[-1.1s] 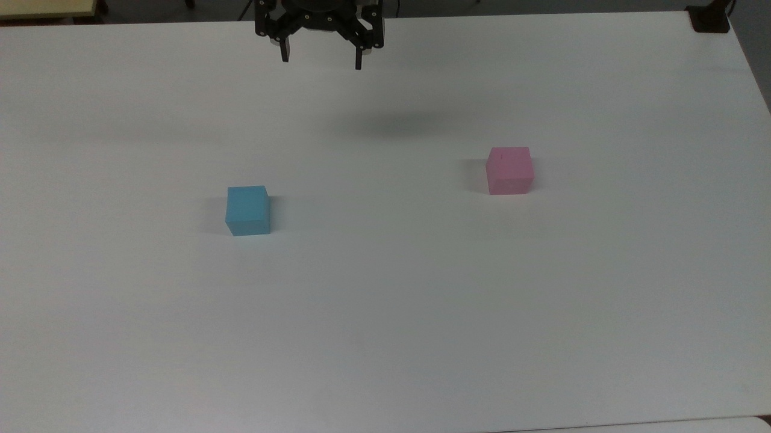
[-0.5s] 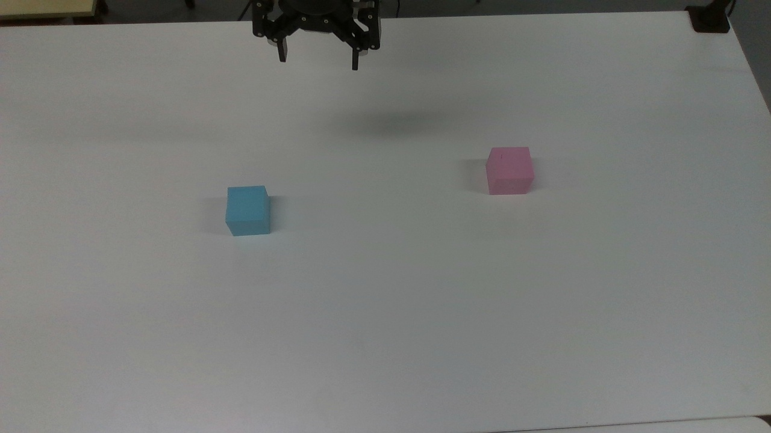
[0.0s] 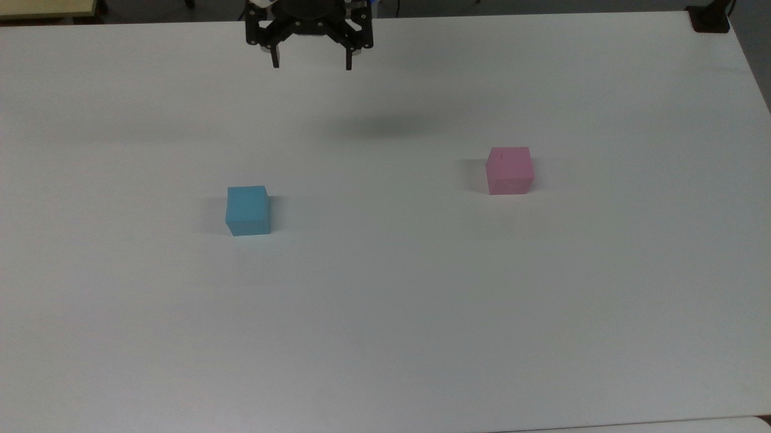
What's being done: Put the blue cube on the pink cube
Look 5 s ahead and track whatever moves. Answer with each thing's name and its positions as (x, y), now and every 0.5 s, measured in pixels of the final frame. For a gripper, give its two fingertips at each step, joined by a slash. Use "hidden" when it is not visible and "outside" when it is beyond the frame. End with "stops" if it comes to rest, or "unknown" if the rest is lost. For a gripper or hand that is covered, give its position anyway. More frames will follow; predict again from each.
blue cube: (248, 210) (248, 210) (248, 210) (250, 211) (285, 209) (406, 176) (489, 155) (516, 147) stops
gripper: (278, 63)/(345, 65) (241, 134)/(303, 135) (226, 182)/(281, 184) (221, 202)/(272, 205) (260, 206)/(293, 208) (390, 173)/(425, 173) (479, 152)/(512, 151) (506, 144)/(537, 144) (499, 142)/(553, 144) (413, 93)/(476, 96) (333, 66)/(399, 71)

